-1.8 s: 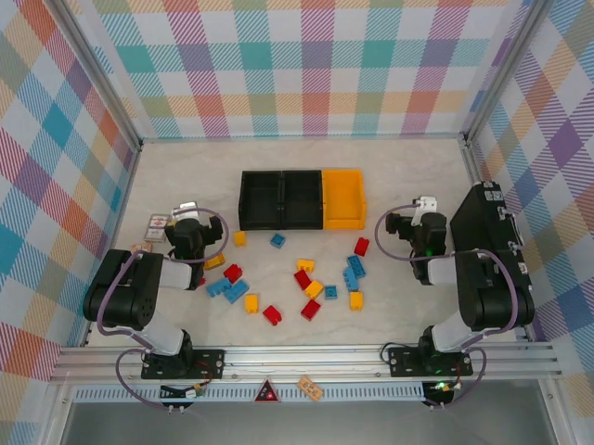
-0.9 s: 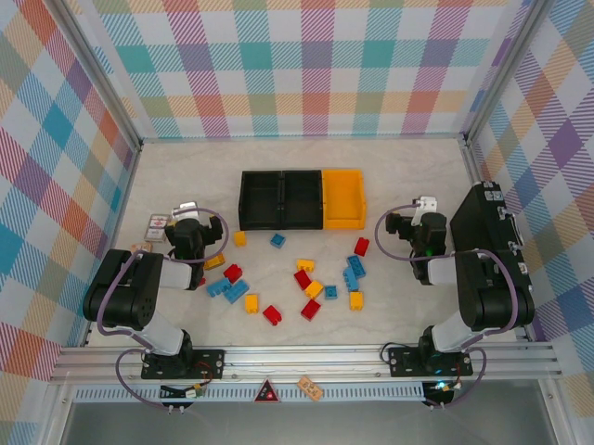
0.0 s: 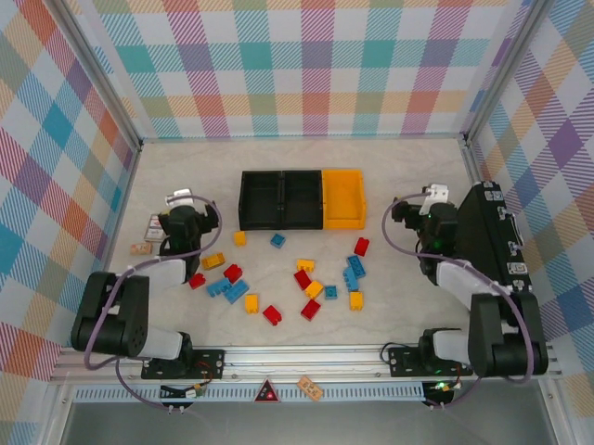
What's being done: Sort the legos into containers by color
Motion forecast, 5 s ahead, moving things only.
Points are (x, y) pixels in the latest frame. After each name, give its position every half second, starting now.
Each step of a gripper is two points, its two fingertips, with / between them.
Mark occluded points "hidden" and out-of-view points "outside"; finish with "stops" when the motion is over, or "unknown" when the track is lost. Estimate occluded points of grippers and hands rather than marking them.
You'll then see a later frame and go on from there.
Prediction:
yellow lego brick: (305, 265) (305, 265) (305, 265) (307, 266) (308, 266) hidden hidden hidden (346, 210) stops
robot's left gripper: (174, 211)/(206, 204) (189, 203)/(214, 187) (221, 247)/(240, 237) (222, 272)/(241, 262) (221, 279)/(240, 267) (221, 279)/(240, 267) (238, 276)/(257, 267) (265, 266)/(287, 262) (265, 264)/(287, 260) (257, 261)/(280, 256) (266, 269)/(289, 264)
robot's right gripper: (402, 198)/(435, 201) (394, 199)/(413, 209) (360, 233)/(376, 239) (307, 250)/(329, 253) (296, 260)/(319, 262) (303, 260)/(317, 261) (328, 219)/(343, 221) (337, 200)/(351, 203) (333, 201)/(353, 204) (341, 202)/(360, 207) (354, 245)/(373, 248)

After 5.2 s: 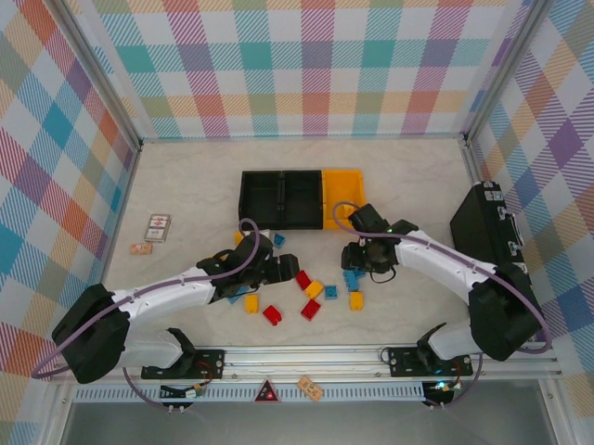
long blue lego brick: (351, 279) (352, 279) (347, 274) (326, 242) (304, 216) (304, 211) (305, 208) stops
robot's left gripper: (273, 270)/(295, 266) (273, 271)/(296, 267) (272, 270)/(295, 265) (257, 261)/(279, 255) (241, 265)/(264, 257) (239, 269)/(262, 260) (237, 271)/(260, 262) (213, 274)/(237, 261) (181, 285)/(204, 268) (185, 288)/(205, 275) (193, 283)/(203, 276)
robot's right gripper: (348, 264)/(366, 266) (346, 281)/(359, 282) (343, 278)/(350, 279) (321, 243)/(328, 243) (298, 217)/(305, 217) (298, 207)/(307, 207) (299, 206)/(311, 206) (300, 220)/(313, 219) (295, 253)/(308, 252) (295, 261)/(308, 260) (294, 261)/(307, 260)

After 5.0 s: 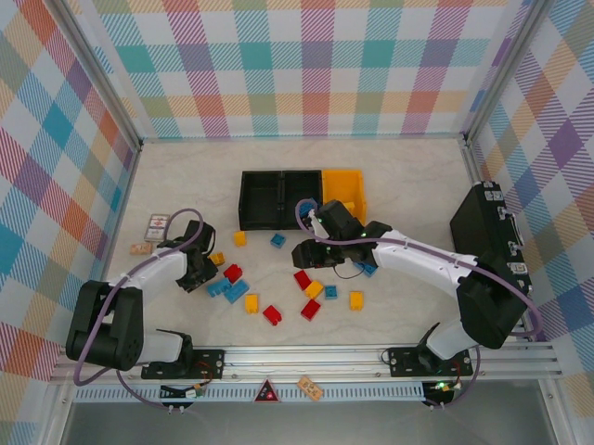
yellow lego brick: (356, 300) (356, 300) (356, 300) (356, 300) (356, 300) (356, 300) (356, 300) (356, 300) (356, 300) (348, 265) (343, 219)
robot's left gripper: (193, 283)/(203, 276) (198, 270)/(208, 263) (234, 237)/(245, 232) (251, 216)/(262, 212) (251, 213)/(268, 208) (254, 211)/(272, 206) (287, 245)/(303, 243) (291, 263)/(308, 264) (289, 264)/(306, 265) (286, 262)/(303, 262) (279, 260)/(296, 258)
robot's right gripper: (294, 261)/(307, 260) (294, 260)/(307, 259) (296, 256)/(309, 255) (304, 260)/(317, 259) (305, 259)/(319, 258) (310, 261)/(325, 260) (337, 270)/(356, 272) (350, 292)/(369, 294) (351, 294)/(360, 295) (344, 257)/(353, 257) (339, 213)/(348, 215)

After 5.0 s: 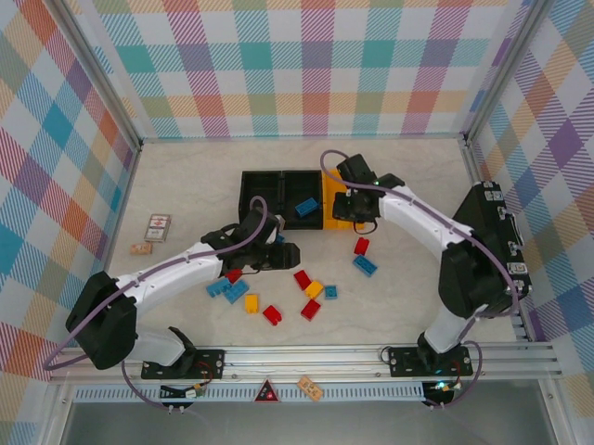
long blue lego brick: (365, 265) (365, 265) (365, 265) (365, 265) (365, 265) (363, 266) (353, 263) (331, 239) (308, 215) (300, 209) (296, 209)
yellow lego brick: (343, 219) (341, 215) (339, 212) (337, 208) (337, 208) (337, 208) (337, 208) (337, 208) (337, 208) (337, 208) hidden
robot's left gripper: (280, 259)/(296, 258) (278, 260)/(295, 259) (276, 261)/(293, 259) (271, 261)/(288, 259) (284, 270)/(301, 270) (287, 274)/(304, 275) (289, 272)/(305, 272) (274, 266)/(291, 264) (260, 265)/(277, 261) (254, 265)/(271, 261) (254, 266)/(271, 262)
robot's right gripper: (339, 214)/(348, 215) (335, 203)/(344, 204) (332, 198)/(346, 201) (337, 213)/(352, 215) (356, 254)/(377, 256) (351, 264)/(370, 266) (352, 270)/(361, 271) (328, 239)/(338, 239) (303, 217)/(312, 217) (292, 205)/(301, 205) (289, 206)/(302, 207)

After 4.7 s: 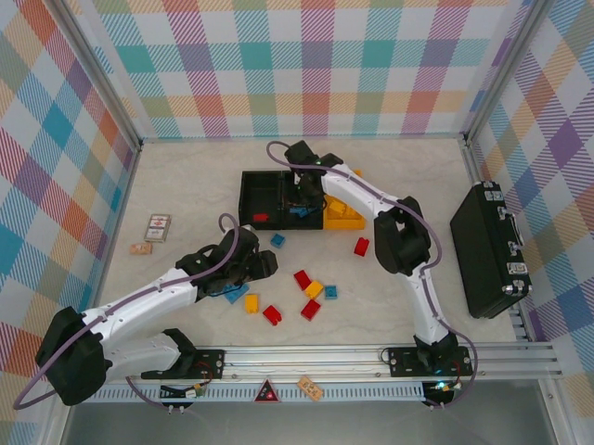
red lego brick: hidden hidden hidden hidden (233, 273) (233, 273) (234, 271) (239, 251) (247, 228) (259, 209) hidden
robot's left gripper: (254, 265)/(271, 261) (253, 266)/(270, 262) (249, 267)/(266, 262) (225, 268)/(244, 260) (213, 267)/(232, 259) (221, 274)/(243, 266) (227, 272)/(242, 266) (232, 259)/(246, 254) (243, 226)/(258, 221) (249, 205)/(263, 202) (248, 206)/(267, 202)
robot's right gripper: (291, 205)/(300, 205) (289, 206)/(303, 206) (300, 208)/(314, 208) (310, 236)/(325, 236) (318, 260)/(333, 259) (318, 261)/(333, 261) (319, 263)/(333, 263) (326, 256)/(341, 256) (343, 250)/(359, 253) (344, 255)/(360, 259) (344, 255)/(360, 258)

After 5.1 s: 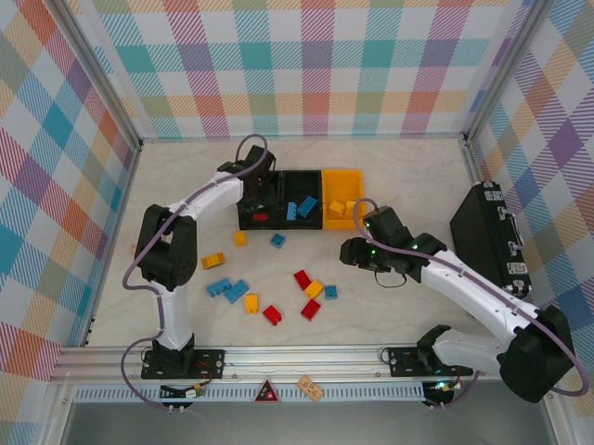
red lego brick: (272, 315) (272, 315) (272, 315) (272, 315) (272, 315) (272, 315) (271, 313) hidden hidden hidden (266, 211)
robot's left gripper: (248, 206)/(267, 201) (246, 210)/(265, 205) (247, 242)/(266, 238) (258, 276)/(278, 275) (261, 305)/(282, 312) (266, 309)/(280, 316) (269, 307)/(280, 313) (270, 271)/(282, 275) (252, 219)/(264, 220) (253, 209)/(265, 209) (251, 206)/(268, 207)
robot's right gripper: (344, 255)/(360, 258) (346, 256)/(362, 259) (345, 259)/(362, 263) (343, 260)/(360, 263) (344, 267)/(361, 271) stops

